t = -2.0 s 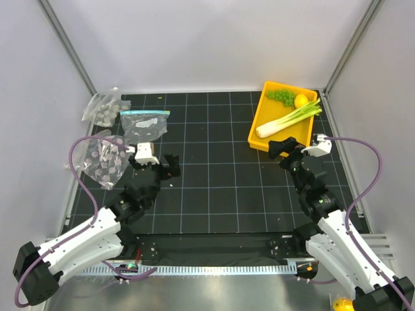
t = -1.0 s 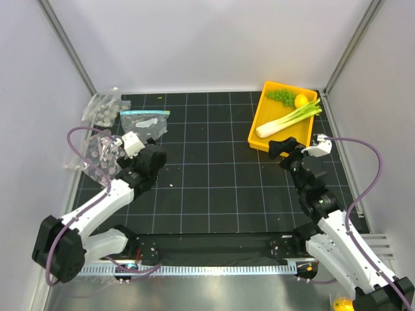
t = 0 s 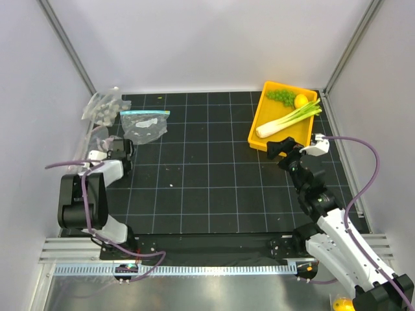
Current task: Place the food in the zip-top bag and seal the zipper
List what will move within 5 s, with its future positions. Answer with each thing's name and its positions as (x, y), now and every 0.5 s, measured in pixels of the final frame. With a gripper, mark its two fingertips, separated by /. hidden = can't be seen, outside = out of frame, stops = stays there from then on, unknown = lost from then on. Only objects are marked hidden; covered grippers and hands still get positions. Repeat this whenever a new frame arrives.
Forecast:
polka-dot zip-top bag with pink zipper: (98, 148) (156, 136) (200, 143) (233, 164) (233, 170) (233, 168) (227, 159) (213, 150) (211, 150) stops
robot's left gripper: (122, 168)/(122, 168) (166, 147)/(166, 147) (229, 163)/(229, 163) (200, 155)/(220, 165) (198, 158)/(219, 169) (227, 176)/(241, 196) (218, 164)/(233, 180) (167, 147)/(191, 152) (187, 153)/(209, 160) (218, 159)/(234, 172) (226, 164)/(237, 175)
robot's right gripper: (269, 143)/(287, 151) (268, 143)/(286, 151) (268, 143)/(286, 151) (269, 143)/(288, 151) (263, 145)/(282, 152) (263, 145)/(282, 152) (269, 142)/(288, 149) (262, 145)/(281, 152) (248, 153)/(265, 160) (268, 143)/(285, 151) (270, 145)/(287, 153)

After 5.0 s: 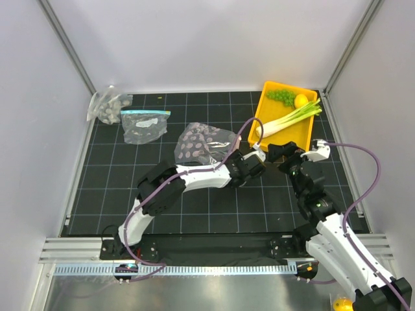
polka-dot zip-top bag with pink zipper: (209, 148) (203, 143) (206, 145) (209, 152) (213, 154) (216, 154) (217, 156) (219, 158) (219, 159) (219, 160) (217, 162)
robot's left gripper: (225, 164)/(236, 175) (224, 169)/(224, 169) (219, 161)/(219, 161) (229, 164)/(229, 164) (232, 164)/(232, 164) (234, 167)/(234, 167) (234, 167)/(234, 167) (236, 171)/(236, 171) (237, 171)/(237, 171) stops
robot's right gripper: (270, 145)/(287, 153) (271, 145)/(288, 153) (257, 151)/(273, 157) (245, 149)/(253, 150) (242, 151)/(249, 152) (241, 151)/(249, 152) (248, 148)/(256, 149) (247, 149)/(256, 150) (247, 149)/(256, 151) (245, 149)/(254, 151) (239, 153)/(244, 153)

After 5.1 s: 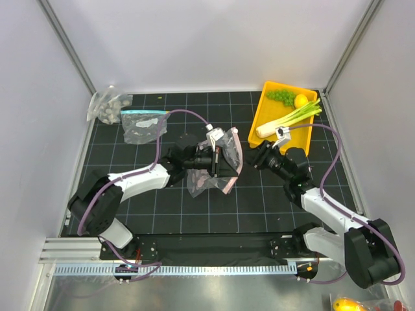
polka-dot zip-top bag with pink zipper: (216, 163) (212, 164) (211, 166) (210, 164) (211, 165) (209, 169) (207, 173) (203, 179) stops
robot's left gripper: (238, 174)/(238, 174) (236, 173)/(236, 173) (234, 169)/(234, 169) (234, 170)/(234, 170) (226, 168)/(234, 173) (212, 158)/(221, 162) (208, 158)/(222, 164) (204, 158)/(219, 163) (212, 160)/(213, 160) (210, 161)/(210, 161) (209, 162)/(209, 162)
robot's right gripper: (238, 152)/(243, 153) (234, 153)/(237, 153) (233, 154)/(236, 154) (231, 154)/(232, 155) (236, 152)/(236, 152) (227, 161)/(227, 161) (222, 165)/(222, 165) (216, 170)/(217, 170) (219, 169)/(220, 169) (226, 164)/(226, 164) (217, 167)/(224, 163)

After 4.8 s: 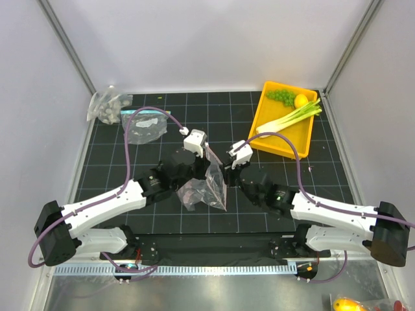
polka-dot zip-top bag with pink zipper: (203, 180) (205, 176) (207, 172) (210, 168) (209, 163) (197, 159) (196, 160) (196, 162) (196, 164) (197, 165) (200, 162)
robot's left gripper: (209, 162)/(209, 162) (208, 161)/(210, 162) (219, 166)/(225, 169) (217, 167)/(221, 168) (206, 160)/(206, 160) (199, 156)/(199, 156) (200, 156)/(200, 156) (202, 159)/(202, 159) (200, 158)/(203, 160) (199, 158)/(205, 161) (202, 160)/(208, 163)
robot's right gripper: (220, 166)/(227, 162) (218, 165)/(219, 165) (225, 163)/(226, 163) (231, 159)/(232, 159) (238, 154)/(238, 154) (225, 159)/(236, 158) (220, 163)/(230, 161) (223, 163)/(223, 163) (219, 163)/(219, 163) (218, 162)/(218, 162) (221, 159)/(221, 159)

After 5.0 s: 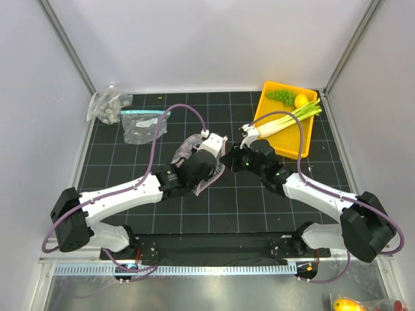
polka-dot zip-top bag with pink zipper: (200, 161) (198, 162) (195, 159) (190, 157) (190, 157) (191, 158) (187, 158) (188, 158) (193, 160) (200, 163) (210, 170)
celery stalk: (289, 119) (289, 119) (289, 119) (289, 119) (289, 119) (289, 119) (288, 120) (284, 117) (276, 124) (266, 140) (254, 140)
robot's left gripper: (203, 161)/(207, 163) (206, 163)/(206, 163) (205, 159)/(205, 159) (197, 158)/(197, 158) (198, 158)/(198, 158) (198, 159)/(198, 159) (193, 158)/(193, 158) (197, 157)/(197, 157) (202, 159)/(202, 159) (209, 163)/(209, 163) (219, 169)/(219, 169)
robot's right gripper: (221, 159)/(221, 159) (219, 160)/(220, 160) (216, 162)/(223, 161) (228, 151)/(241, 150) (265, 128)/(284, 140) (284, 110)/(296, 127) (287, 114)/(292, 121) (294, 112)/(297, 116) (279, 122)/(283, 125) (267, 134)/(271, 136) (251, 136)/(255, 137)

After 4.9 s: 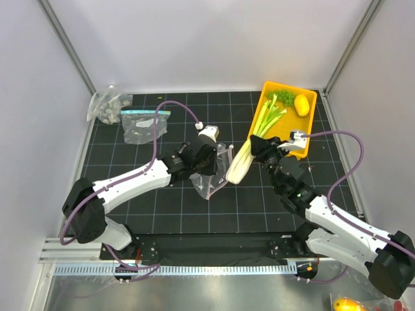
polka-dot zip-top bag with pink zipper: (208, 168) (218, 177) (217, 166) (216, 161) (214, 161) (203, 166) (188, 176) (178, 180) (175, 179) stops
celery stalk: (254, 141) (252, 139) (249, 141) (249, 136) (245, 140) (236, 146) (230, 158) (227, 166) stops
robot's left gripper: (217, 168)/(217, 168) (229, 174)/(229, 174) (234, 163)/(234, 163) (232, 149)/(232, 149) (224, 151)/(224, 151) (218, 150)/(218, 150) (204, 153)/(204, 153) (198, 160)/(198, 160) (196, 158)/(196, 158) (193, 157)/(193, 157) (193, 155)/(193, 155)
robot's right gripper: (253, 136)/(257, 137) (246, 136)/(250, 136) (251, 139)/(255, 137) (246, 140)/(250, 139) (246, 136)/(250, 138) (233, 142)/(239, 144) (229, 154)/(234, 157) (219, 160)/(234, 167) (215, 148)/(235, 148) (217, 153)/(235, 146) (218, 162)/(234, 157)

